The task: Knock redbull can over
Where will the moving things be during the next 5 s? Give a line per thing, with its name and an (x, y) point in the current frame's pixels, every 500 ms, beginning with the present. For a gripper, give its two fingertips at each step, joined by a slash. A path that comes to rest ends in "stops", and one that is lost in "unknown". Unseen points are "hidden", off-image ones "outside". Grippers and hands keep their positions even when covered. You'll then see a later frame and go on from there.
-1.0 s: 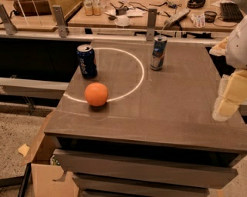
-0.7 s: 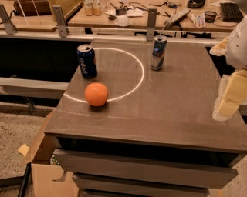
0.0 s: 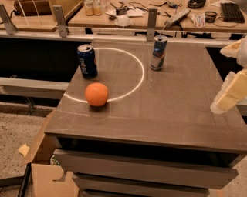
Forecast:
slim Red Bull can: (158, 53) (158, 53) (158, 53) (158, 53) (158, 53) (158, 53) (158, 53) (158, 53) (158, 53) (157, 52) (156, 46)
robot gripper: (215, 110)/(221, 51) (206, 97)/(228, 49) (196, 82)/(230, 44) (193, 81)/(227, 43) (185, 77)/(219, 43) (174, 73)/(208, 45) (162, 70)/(193, 45) (151, 65)/(181, 44) (145, 61)/(167, 45) (147, 55)/(159, 45) (149, 50)/(157, 39)

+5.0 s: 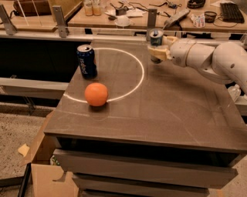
slim Red Bull can: (156, 46) (151, 41) (146, 37) (142, 41) (138, 52) (136, 60) (134, 61) (129, 58) (117, 58) (125, 63) (134, 68)
robot gripper: (149, 50)/(157, 39) (144, 48)/(152, 33) (140, 45)/(147, 28) (138, 52)/(139, 34) (138, 63)/(133, 47) (139, 69)/(129, 54) (136, 70)/(126, 55) (140, 67)/(122, 49) (149, 70)/(114, 37) (160, 65)/(131, 25) (171, 60)/(147, 12)

